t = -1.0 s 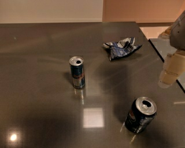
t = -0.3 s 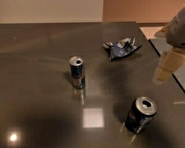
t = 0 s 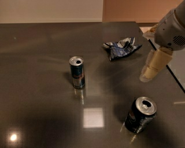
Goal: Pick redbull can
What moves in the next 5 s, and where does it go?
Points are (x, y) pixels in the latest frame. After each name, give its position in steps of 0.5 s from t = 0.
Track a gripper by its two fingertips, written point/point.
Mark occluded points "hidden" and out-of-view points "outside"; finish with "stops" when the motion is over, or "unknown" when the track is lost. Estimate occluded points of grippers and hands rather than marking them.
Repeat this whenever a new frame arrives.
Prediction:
Red Bull can: (77, 73) (77, 73) (77, 73) (77, 73) (77, 73) (77, 73) (77, 73) (77, 73) (78, 71) (84, 61) (90, 51)
robot gripper: (143, 80)/(144, 35) (122, 79)/(125, 36) (103, 79)/(109, 38) (92, 83)/(97, 44) (84, 86)/(89, 47) (80, 85)/(84, 49) (75, 83)/(79, 52) (73, 76)/(76, 57) (73, 71)/(76, 56) (80, 61)/(82, 45) (86, 51)/(89, 34)

